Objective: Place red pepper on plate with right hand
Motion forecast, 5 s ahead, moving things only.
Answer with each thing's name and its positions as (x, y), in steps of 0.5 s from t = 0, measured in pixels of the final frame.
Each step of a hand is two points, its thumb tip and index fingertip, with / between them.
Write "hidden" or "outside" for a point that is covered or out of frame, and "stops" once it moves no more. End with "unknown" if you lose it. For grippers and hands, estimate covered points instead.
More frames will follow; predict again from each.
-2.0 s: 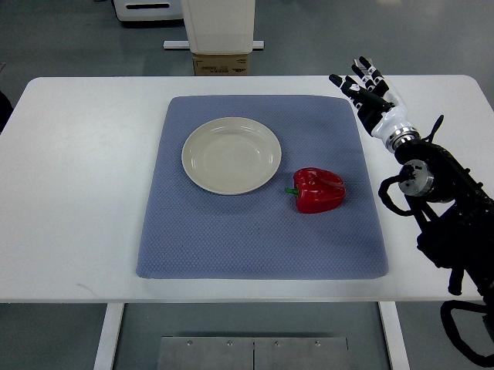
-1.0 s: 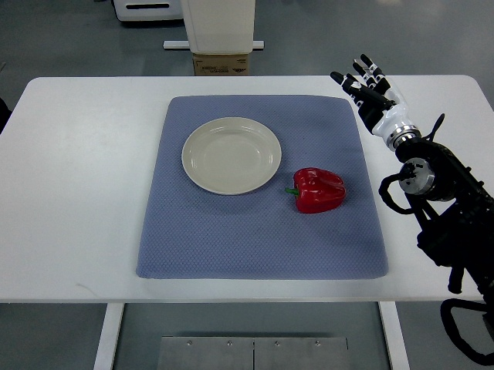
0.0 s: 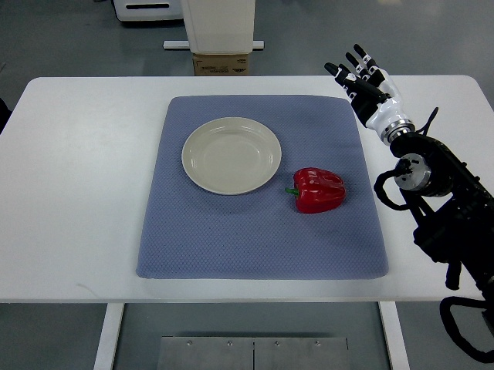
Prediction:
black and white robot hand: (326, 66)/(356, 45) (328, 68)/(357, 48) (338, 71)/(368, 52) (331, 80)/(357, 52) (324, 104)/(335, 59) (317, 128)/(314, 67) (313, 164)/(293, 97) (319, 189)/(289, 126) (320, 204)/(285, 144) (318, 206)/(285, 154) (318, 209)/(288, 163)

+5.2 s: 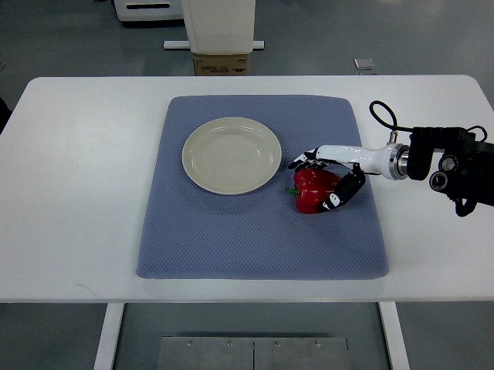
red bell pepper: (318, 190) (299, 170) (281, 150) (264, 135) (255, 133) (245, 131) (233, 144) (236, 149) (238, 153) (242, 152) (246, 152)
black and white robot hand: (319, 210)/(290, 166) (299, 189)/(274, 148) (278, 169)/(257, 129) (260, 152)/(242, 114) (249, 149)/(235, 111) (237, 145)/(227, 108) (228, 158)/(218, 121) (229, 162)/(221, 124) (233, 163)/(226, 101) (241, 132)/(249, 76) (250, 101)/(273, 52)

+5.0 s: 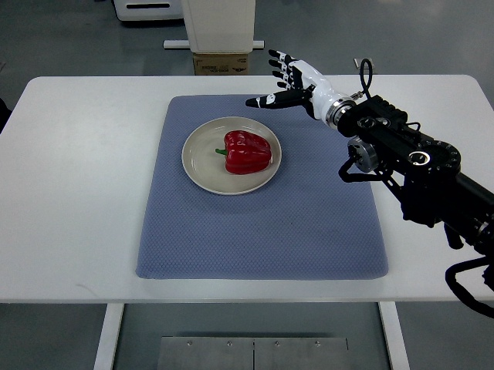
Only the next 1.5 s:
black and white robot hand: (248, 103)/(270, 52) (290, 74)/(328, 40) (303, 79)/(341, 54) (319, 76)/(357, 56)

